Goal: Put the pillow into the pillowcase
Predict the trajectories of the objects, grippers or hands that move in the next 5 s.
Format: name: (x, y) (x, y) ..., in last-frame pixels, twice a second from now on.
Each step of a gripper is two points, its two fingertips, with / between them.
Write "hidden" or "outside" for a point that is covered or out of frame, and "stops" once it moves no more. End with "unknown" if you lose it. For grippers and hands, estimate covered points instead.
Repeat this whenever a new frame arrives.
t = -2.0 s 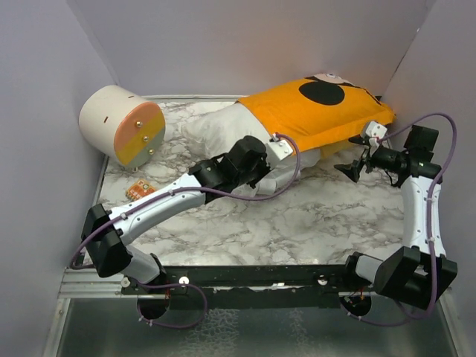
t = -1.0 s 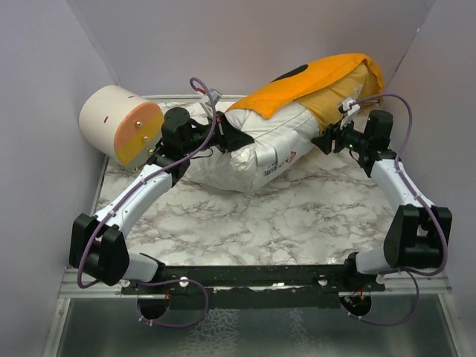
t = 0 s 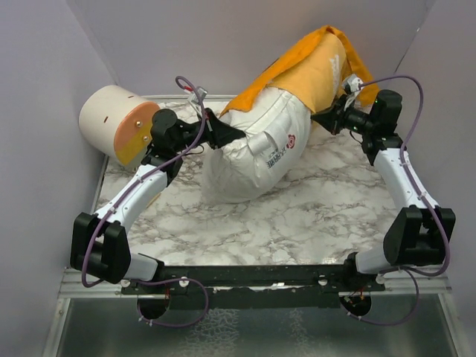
white pillow: (274, 130) (289, 152) (287, 152) (287, 152) (282, 156) (270, 168) (263, 172) (262, 170) (268, 168) (274, 163) (275, 159)
orange Mickey Mouse pillowcase: (309, 74) (311, 100) (309, 103) (309, 104) (309, 108) (315, 129) (321, 146) (321, 147) (318, 142) (315, 136) (318, 135)
robot's left gripper: (245, 133)/(246, 133) (246, 151)/(246, 151) (229, 149)/(236, 150) (203, 125)/(218, 129) (267, 145)/(276, 151) (271, 136)/(271, 136) (255, 139)/(267, 145) (217, 178)/(233, 184) (243, 174)/(243, 174) (256, 166)/(256, 166) (248, 167)/(249, 167)
robot's right gripper: (310, 116)/(311, 115) (292, 133)/(292, 132) (318, 122)/(333, 107) (312, 113)/(321, 106) (308, 114)/(309, 113) (280, 135)/(280, 134) (284, 153)/(284, 152) (286, 152)/(286, 151) (265, 142)/(265, 141) (275, 149)/(276, 146) (307, 170)/(316, 154)

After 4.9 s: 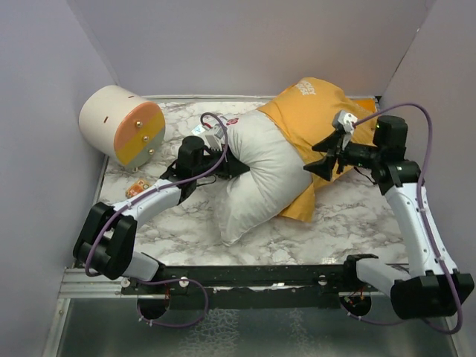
white pillow: (275, 159) (274, 156) (273, 154) (271, 151) (274, 141) (276, 137) (278, 137) (279, 141) (278, 155) (277, 164) (281, 159)
orange Mickey Mouse pillowcase: (316, 134) (326, 141) (336, 149) (346, 156) (343, 145) (341, 138) (339, 136) (330, 128) (307, 113) (295, 104) (300, 96)
robot's left gripper: (248, 167)/(249, 167) (248, 167)/(249, 167) (252, 145)/(253, 145) (254, 141)/(256, 141) (226, 149)/(244, 163) (248, 155)/(256, 181) (254, 143)/(254, 143) (277, 143)/(278, 144) (274, 155)/(274, 155) stops
robot's right gripper: (303, 166)/(311, 149) (310, 174)/(319, 165) (301, 143)/(301, 142) (287, 155)/(288, 154) (297, 135)/(298, 134) (296, 138)/(296, 137) (296, 132)/(297, 131) (278, 100)/(279, 99) (278, 135)/(279, 132) (302, 146)/(315, 117) (304, 144)/(309, 135)

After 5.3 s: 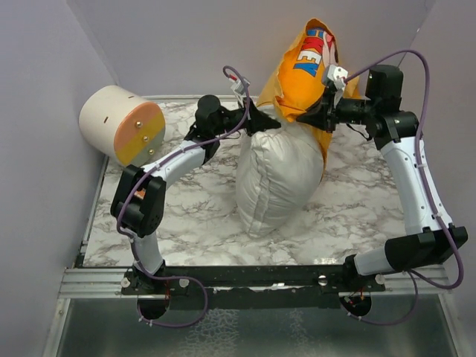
white pillow: (286, 152) (286, 159) (282, 157) (281, 154) (286, 149) (287, 159) (294, 168) (295, 168) (296, 168) (292, 168) (288, 168)
orange Mickey Mouse pillowcase: (306, 83) (350, 143) (354, 144) (353, 142) (345, 141) (343, 145) (339, 140) (339, 138) (339, 138) (322, 129) (305, 119)
robot's left gripper: (279, 122)/(280, 123) (273, 126)/(274, 126) (179, 111)/(198, 114) (231, 165)/(248, 182) (259, 146)/(259, 147) (269, 161)/(270, 161) (273, 171)/(273, 171) (277, 174)/(277, 174) (278, 173)/(278, 173) (277, 161)/(277, 161) (259, 164)/(260, 164)
robot's right gripper: (295, 119)/(295, 117) (286, 156)/(286, 155) (287, 141)/(287, 140) (285, 140)/(285, 139) (266, 118)/(267, 117) (247, 128)/(248, 125) (287, 164)/(292, 134) (303, 186)/(317, 163) (304, 172)/(305, 170) (253, 136)/(253, 135) (272, 165)/(273, 148)

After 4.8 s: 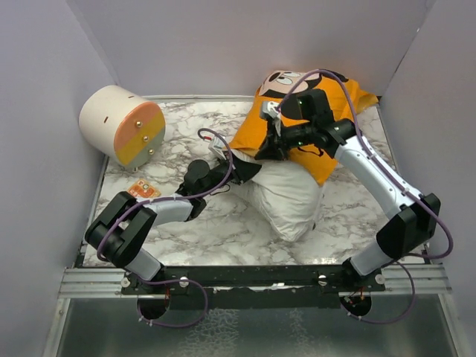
white pillow: (289, 168) (288, 168) (287, 168) (289, 172) (287, 176) (281, 177) (280, 173) (282, 152) (292, 160) (291, 166) (283, 158)
orange Mickey Mouse pillowcase: (305, 119) (305, 120) (305, 121) (318, 132) (329, 140) (331, 141) (331, 140) (338, 139) (347, 137) (336, 127) (324, 118)
robot's left gripper: (262, 165)/(262, 165) (258, 166)/(258, 166) (258, 166)/(258, 166) (257, 163)/(257, 163) (247, 162)/(256, 165) (239, 176)/(249, 185) (273, 199)/(287, 225) (266, 168)/(266, 169) (293, 140)/(293, 140) (254, 163)/(254, 163) (241, 154)/(241, 154)
robot's right gripper: (254, 158)/(254, 156) (300, 165)/(310, 139) (312, 171)/(315, 167) (299, 169)/(299, 168) (294, 153)/(295, 152) (297, 151)/(297, 150) (298, 151)/(298, 150) (298, 135)/(298, 134) (281, 95)/(282, 94) (267, 133)/(267, 128) (300, 152)/(310, 124)

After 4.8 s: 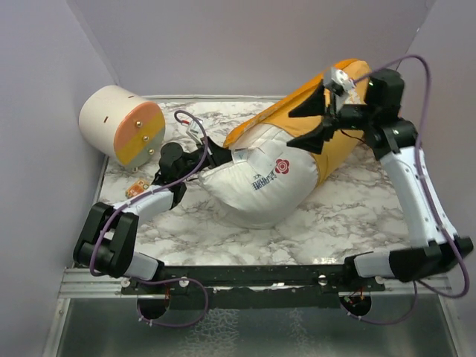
white pillow: (283, 158) (283, 158) (281, 158) (278, 162) (276, 165) (274, 164) (274, 162) (272, 157) (269, 153) stops
orange Mickey Mouse pillowcase: (321, 119) (327, 116) (326, 116) (325, 126) (324, 131) (323, 129) (320, 127) (316, 125) stops
robot's left gripper: (241, 154)/(241, 154) (241, 154)/(241, 155) (241, 155)/(241, 155) (242, 150)/(242, 150) (219, 144)/(231, 146) (207, 147)/(216, 152) (257, 166)/(260, 168) (253, 153)/(253, 153) (252, 145)/(252, 145) (253, 145)/(253, 145) (256, 147)/(256, 147)
robot's right gripper: (287, 142)/(288, 115) (307, 155)/(319, 142) (307, 148)/(308, 147) (261, 148)/(261, 147) (277, 156)/(277, 155) (279, 154)/(279, 153) (275, 140)/(275, 139) (264, 149)/(265, 145) (290, 166)/(298, 148) (294, 162)/(297, 158) (286, 158)/(292, 147)

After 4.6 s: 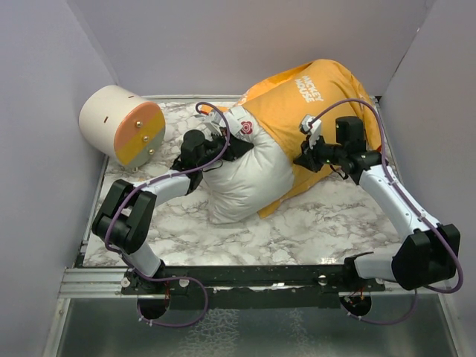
white pillow: (269, 152) (270, 153) (271, 153) (271, 153) (269, 156) (266, 163) (264, 167) (263, 165) (267, 157) (259, 160) (249, 165)
orange Mickey Mouse pillowcase: (312, 123) (312, 123) (312, 123) (312, 123) (317, 133) (326, 153) (330, 160) (330, 160) (337, 161) (315, 139) (290, 115)
robot's left gripper: (254, 146)/(254, 146) (256, 147)/(256, 147) (258, 152)/(258, 152) (257, 154)/(257, 154) (258, 154)/(258, 154) (263, 151)/(266, 151) (226, 166)/(241, 173) (231, 207)/(251, 221) (233, 182)/(248, 192) (255, 173)/(256, 174) (265, 194)/(265, 194)
robot's right gripper: (293, 161)/(294, 160) (290, 155)/(298, 143) (291, 160)/(300, 148) (288, 162)/(296, 150) (284, 159)/(284, 157) (272, 163)/(272, 162) (285, 167)/(285, 166) (285, 168)/(285, 167) (283, 164)/(283, 163) (250, 139)/(251, 138) (258, 164)/(258, 160)

